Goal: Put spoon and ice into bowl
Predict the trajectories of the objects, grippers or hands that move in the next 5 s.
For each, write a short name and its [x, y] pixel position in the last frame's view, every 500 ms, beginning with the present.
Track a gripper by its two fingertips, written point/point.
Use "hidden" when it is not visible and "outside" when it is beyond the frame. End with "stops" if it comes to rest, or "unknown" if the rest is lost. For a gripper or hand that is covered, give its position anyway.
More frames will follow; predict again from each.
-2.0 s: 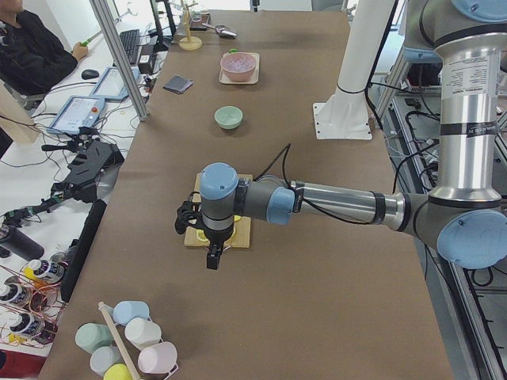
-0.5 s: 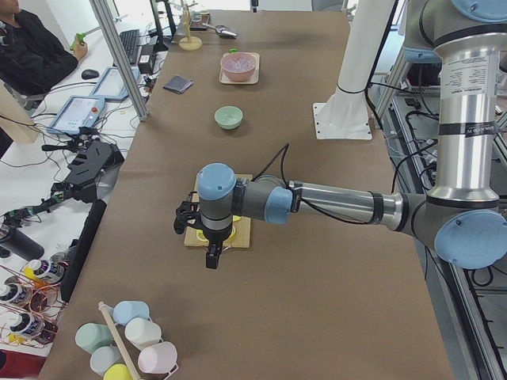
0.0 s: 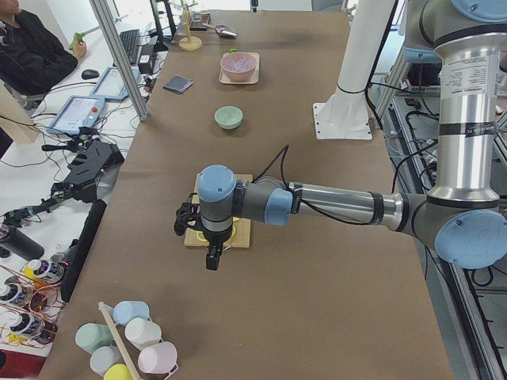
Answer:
robot's left gripper: [215, 266]/[222, 239] [214, 266]/[222, 239] [214, 265]/[221, 238] [213, 264]/[221, 238] [215, 262]/[223, 236] [214, 260]/[222, 235] [213, 259]/[221, 233] [207, 240]/[215, 217] [202, 206]/[212, 185] [211, 182]/[220, 163] [213, 177]/[222, 160]

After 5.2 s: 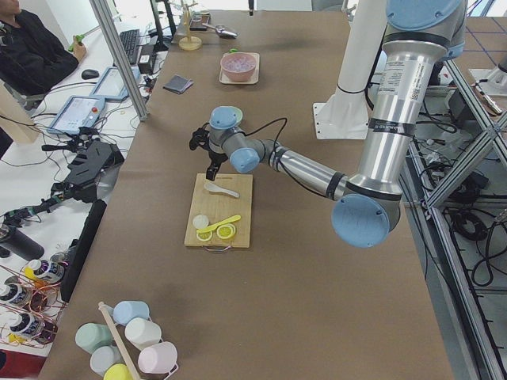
white spoon: [220, 190] [220, 190] [220, 190] [220, 190] [220, 190] [220, 190] [221, 188] [222, 187] [221, 175] [219, 157] [218, 139]
robot's left gripper: [212, 179]/[222, 162] [216, 183]/[226, 167] [218, 192]/[227, 177] [220, 196]/[227, 186] [221, 196]/[226, 188] [224, 195]/[228, 187] [226, 193]/[229, 188] [227, 192]/[228, 189] [228, 185]/[230, 182] [225, 159]/[225, 156] [225, 140]/[225, 137]
robot's right gripper: [253, 16]/[253, 10] [251, 16]/[251, 10] [250, 16]/[251, 9] [249, 16]/[250, 9] [249, 15]/[249, 9] [248, 15]/[249, 9] [249, 15]/[249, 9] [249, 15]/[249, 8] [247, 14]/[247, 8] [245, 14]/[244, 9] [238, 28]/[239, 22]

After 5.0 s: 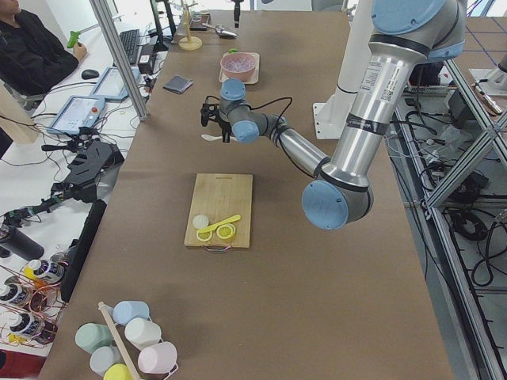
white spoon: [218, 139] [219, 137] [220, 136] [221, 135] [222, 134] [222, 133] [223, 133] [223, 133] [227, 125] [231, 116] [233, 111]
robot's left gripper: [225, 140]/[225, 137] [227, 136]/[227, 133] [228, 136]/[228, 133] [228, 136]/[229, 134] [229, 136]/[229, 133] [229, 135]/[229, 132] [229, 135]/[229, 133] [229, 135]/[229, 132] [230, 134]/[230, 131] [238, 119]/[238, 116] [238, 111]/[238, 109]
robot's right gripper: [238, 28]/[238, 22] [236, 44]/[238, 37] [237, 55]/[239, 46] [234, 64]/[236, 56] [235, 66]/[237, 58] [237, 68]/[239, 61] [238, 70]/[240, 63] [239, 68]/[240, 66] [237, 66]/[238, 63] stops

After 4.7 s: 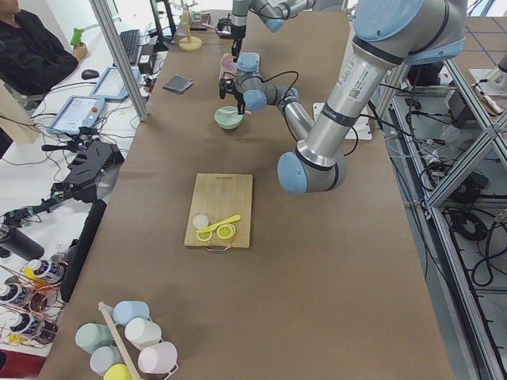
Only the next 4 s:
robot's left gripper: [239, 114]/[239, 111] [237, 112]/[237, 109] [237, 115]/[238, 105] [233, 121]/[236, 106] [219, 140]/[225, 123] [209, 150]/[217, 133] [208, 151]/[216, 134] [208, 152]/[216, 135] [204, 154]/[213, 137]
robot's right gripper: [236, 62]/[237, 60] [236, 63]/[237, 61] [235, 65]/[237, 63] [233, 74]/[235, 71] [227, 88]/[229, 86] [225, 104]/[228, 101] [227, 111]/[229, 109] [226, 112]/[231, 107] [230, 90]/[237, 82]

